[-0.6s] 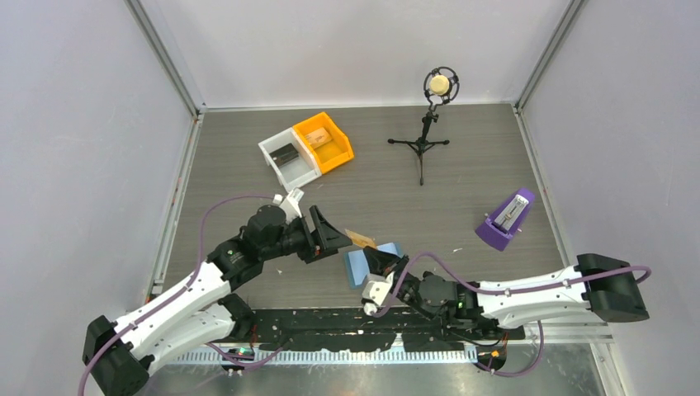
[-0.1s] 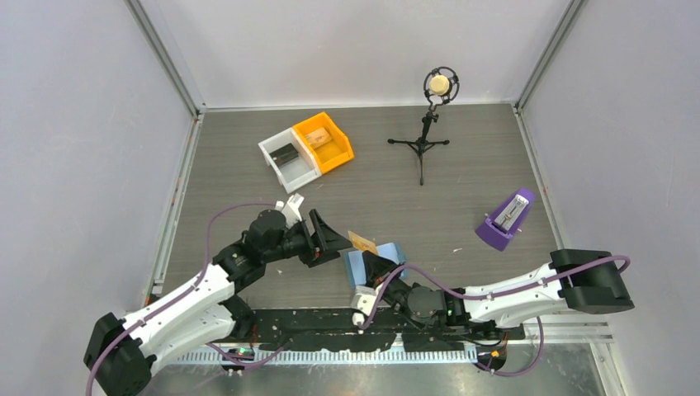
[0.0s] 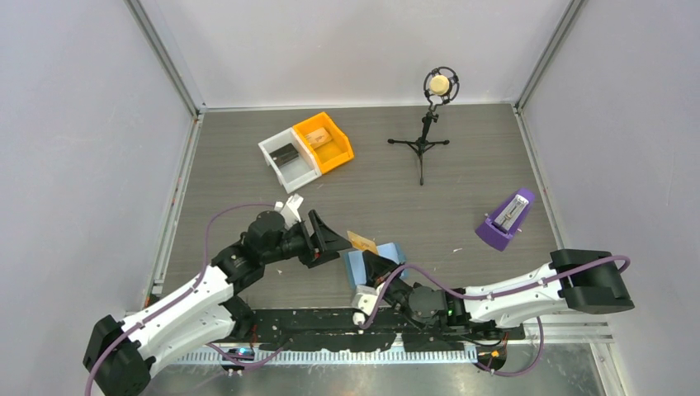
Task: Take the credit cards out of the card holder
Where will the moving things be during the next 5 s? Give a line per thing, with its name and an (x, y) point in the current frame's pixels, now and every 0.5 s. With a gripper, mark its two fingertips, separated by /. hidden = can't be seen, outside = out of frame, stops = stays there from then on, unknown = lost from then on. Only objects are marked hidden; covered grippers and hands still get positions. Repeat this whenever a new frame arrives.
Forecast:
orange credit card: (362, 242) (362, 246) (361, 249) (359, 251) (345, 233) (305, 178) (308, 148) (313, 133) stops
robot's left gripper: (339, 254)/(351, 244) (339, 255)/(350, 243) (349, 248)/(349, 247) (346, 248)/(346, 248) (342, 244)/(342, 244) (297, 183)/(298, 183) (298, 142)/(298, 141) (309, 133)/(309, 132) stops
robot's right gripper: (363, 252)/(363, 251) (365, 254)/(365, 253) (360, 262)/(361, 259) (361, 280)/(368, 261) (369, 256)/(379, 243) (361, 262)/(381, 240) (370, 253)/(392, 232) (371, 244)/(396, 224) (371, 243)/(397, 224) (374, 236)/(400, 219) (374, 235)/(400, 217)

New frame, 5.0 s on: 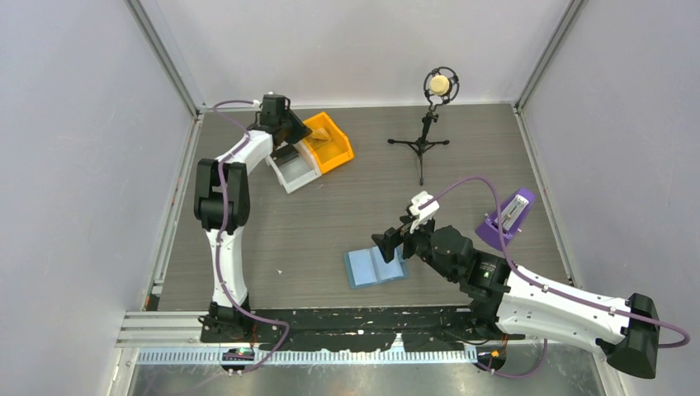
robot's left gripper: (308, 133)/(310, 130) (306, 131)/(311, 127) (305, 123)/(311, 117) (302, 150)/(310, 145) (307, 244)/(316, 241) (313, 260)/(322, 257) (311, 257)/(320, 254) (310, 258)/(319, 254) stops
robot's right gripper: (374, 235)/(400, 217) (372, 237)/(398, 218) (373, 239)/(398, 221) (374, 244)/(403, 231) (371, 266)/(398, 258) (369, 263)/(397, 256) (377, 262)/(390, 259) (375, 263)/(394, 258) (356, 265)/(380, 255) (345, 264)/(368, 253) (349, 274)/(372, 263)

